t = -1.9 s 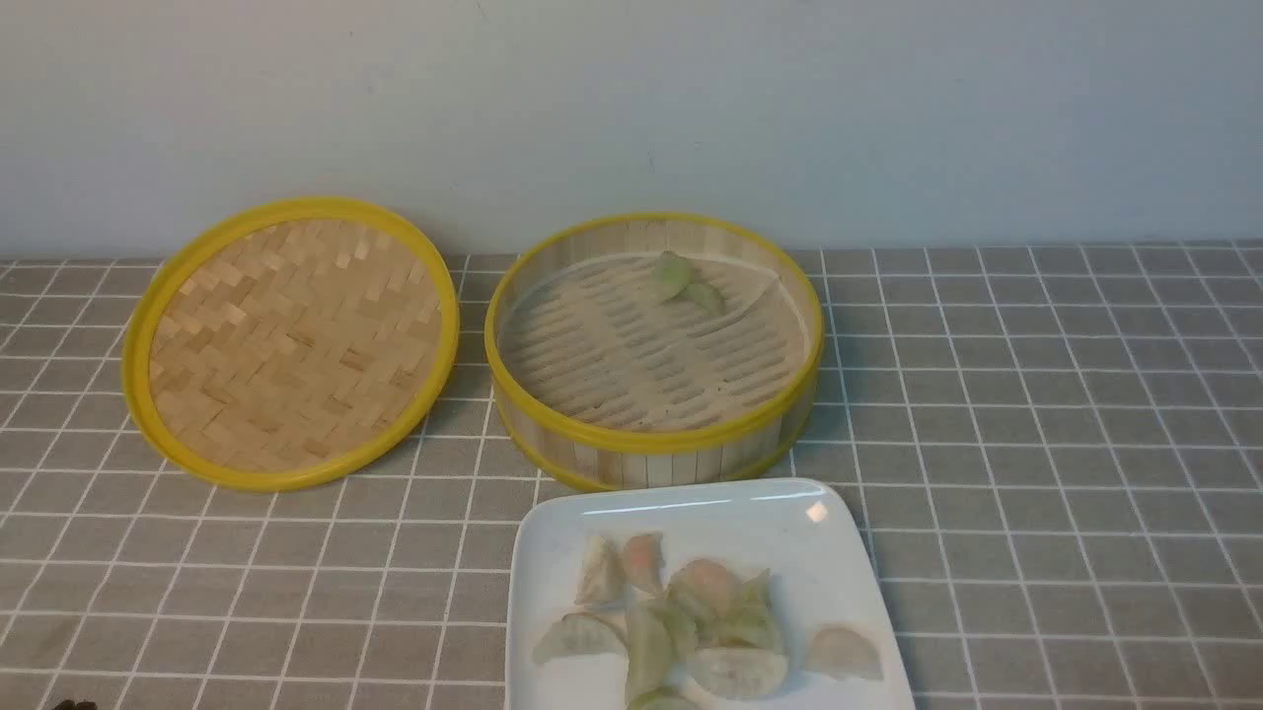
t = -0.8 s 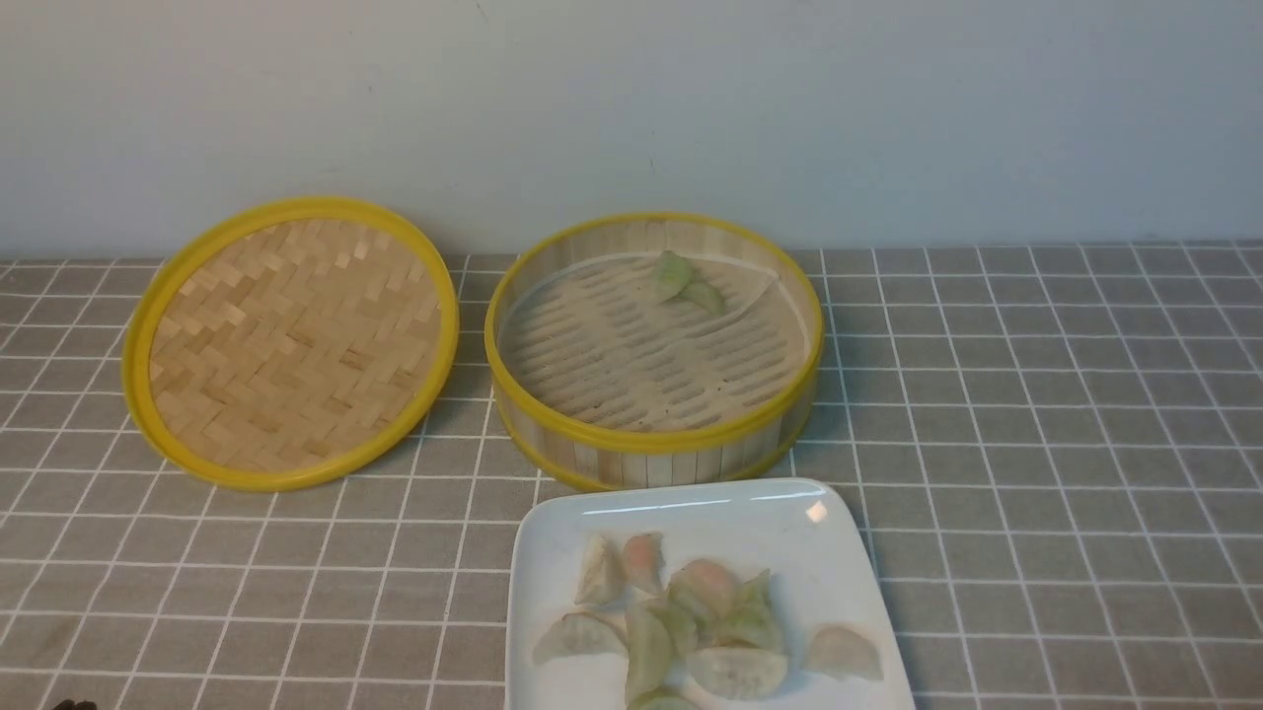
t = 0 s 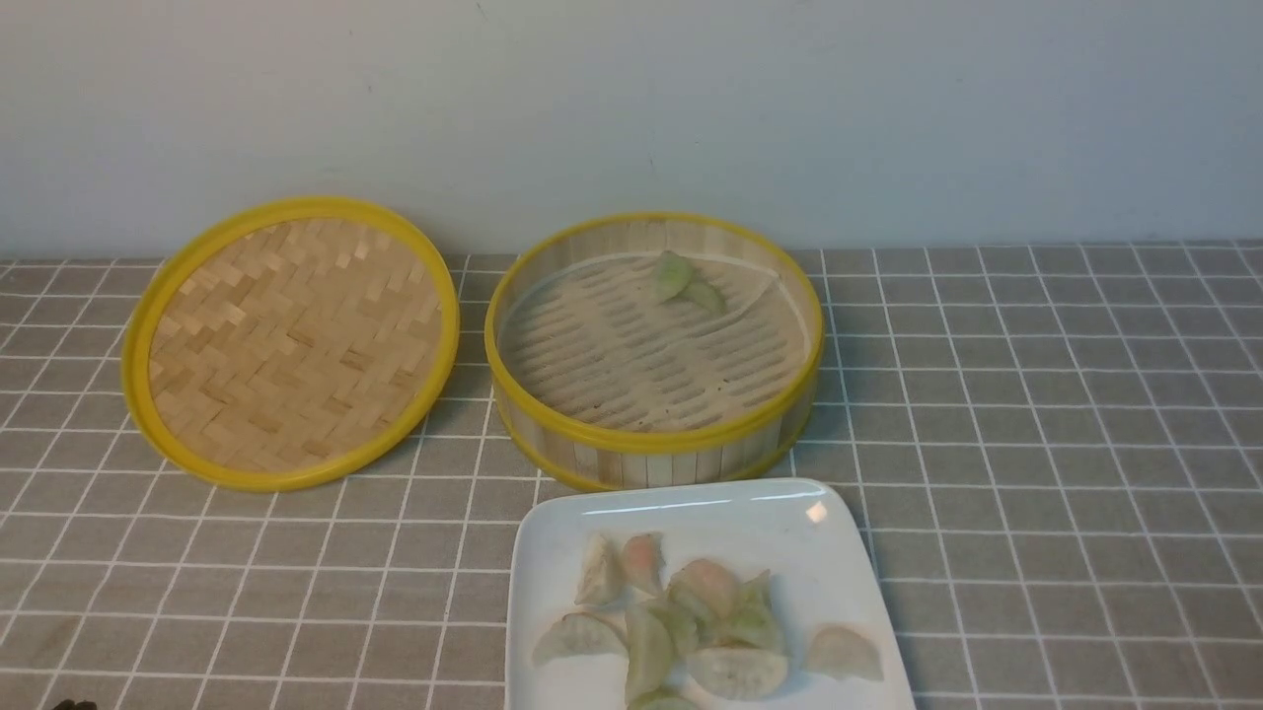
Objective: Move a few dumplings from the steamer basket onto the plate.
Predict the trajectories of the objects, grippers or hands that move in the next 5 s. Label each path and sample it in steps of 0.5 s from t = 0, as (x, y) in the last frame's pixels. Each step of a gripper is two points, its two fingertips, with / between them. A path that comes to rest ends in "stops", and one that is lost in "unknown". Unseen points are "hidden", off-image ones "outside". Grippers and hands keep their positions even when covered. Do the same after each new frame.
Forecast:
pale green dumpling: (703, 296) (703, 296) (703, 296) (703, 296) (703, 296) (703, 296) (704, 290) (709, 260) (715, 231) (759, 328) hidden
robot's left gripper: outside outside outside (32, 611)/(32, 611) outside (312, 424)/(312, 424) (440, 329)/(440, 329) (453, 316)/(453, 316) (453, 316)/(453, 316) (505, 242)/(505, 242) (623, 227)/(623, 227)
robot's right gripper: outside outside outside outside (1202, 240)/(1203, 240) (841, 219)/(845, 218) (726, 258)/(765, 244) (691, 312)/(725, 290) (711, 287)/(726, 279) (781, 367)/(801, 360) (847, 644)/(866, 633)

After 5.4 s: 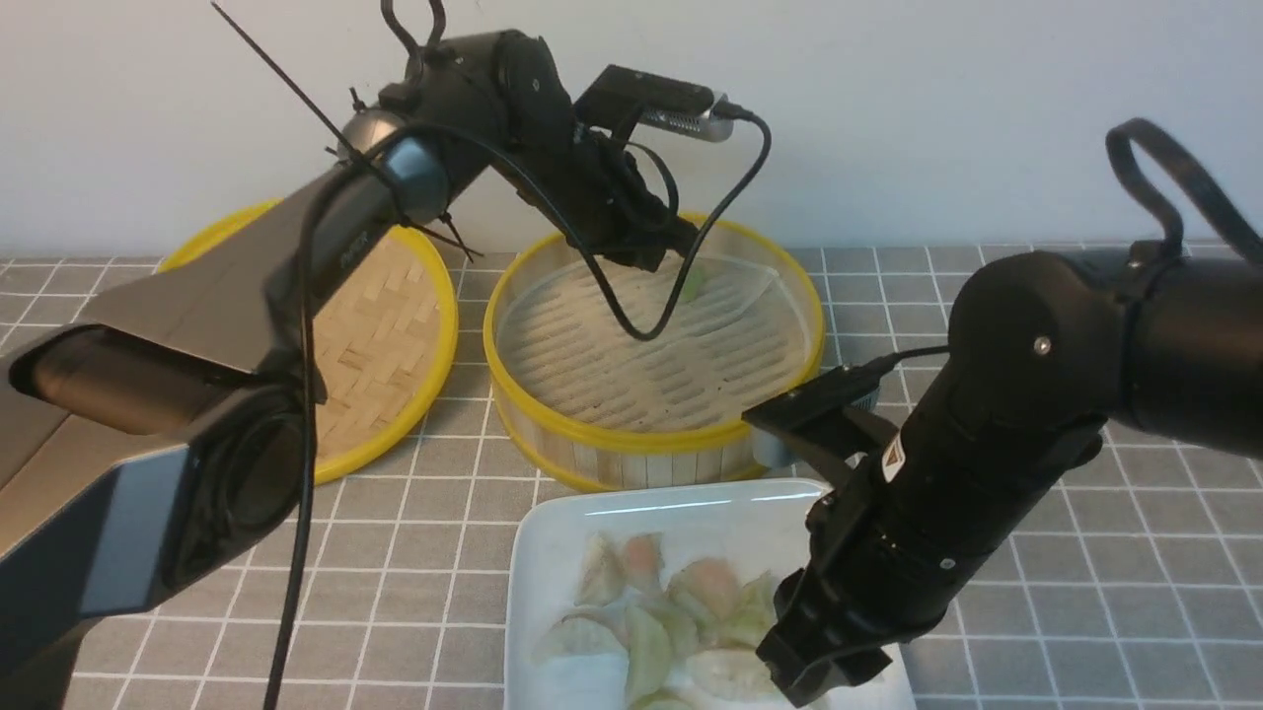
green dumpling: (685, 282) hidden (701, 286) (692, 254) (667, 297) (634, 405) hidden hidden (585, 688) stops
robot's left gripper: (648, 254)/(659, 258) (649, 274)/(686, 296) (668, 287)/(693, 318) (675, 308)/(676, 310) (656, 228)/(658, 230) (605, 358)/(608, 359) (607, 658)/(609, 660) (583, 688)/(598, 701) (564, 628)/(577, 640) (476, 531)/(476, 531) (308, 617)/(308, 617)
robot's right gripper: (791, 680)/(820, 657) (770, 687)/(836, 638) (770, 688)/(837, 639) (779, 703)/(845, 652) outside/(861, 683) (837, 660)/(902, 616) (930, 572)/(976, 544) (940, 584)/(987, 558) (1013, 360)/(1024, 356) outside outside

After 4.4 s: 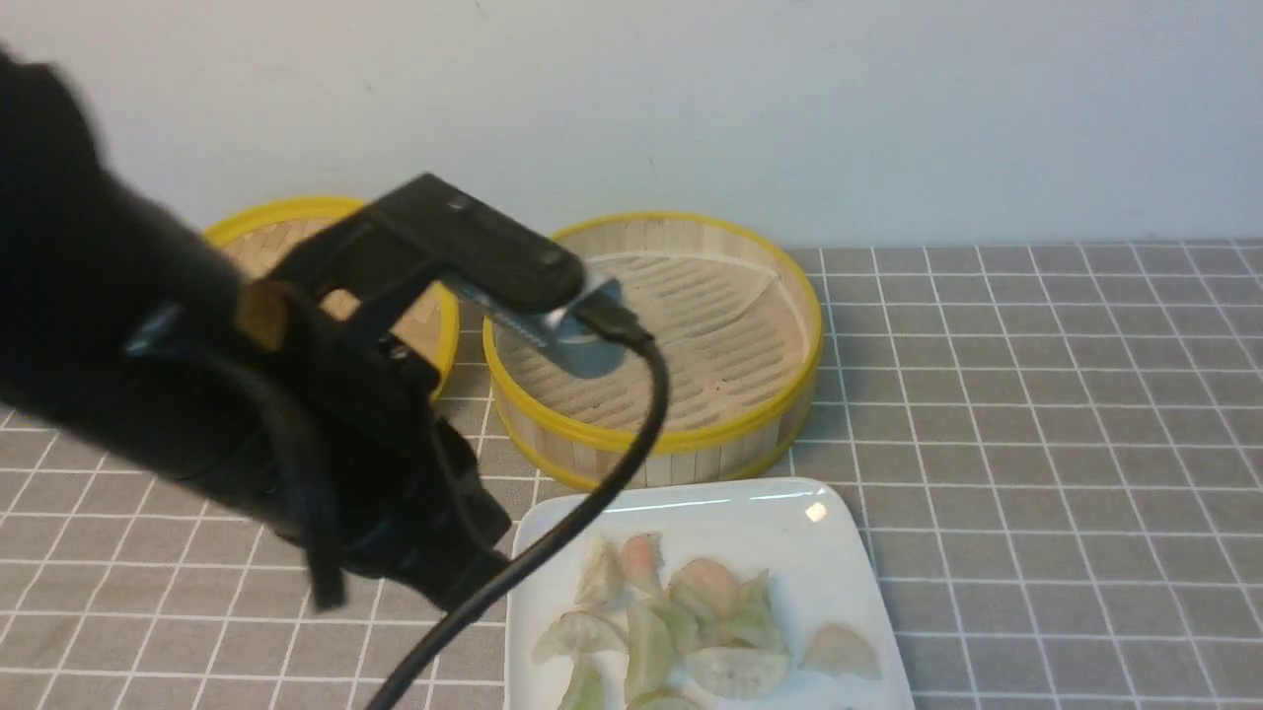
robot's left gripper: (490, 534)/(490, 534) (330, 599)/(330, 599) (224, 630)/(224, 630) (197, 620)/(197, 620) outside outside stops

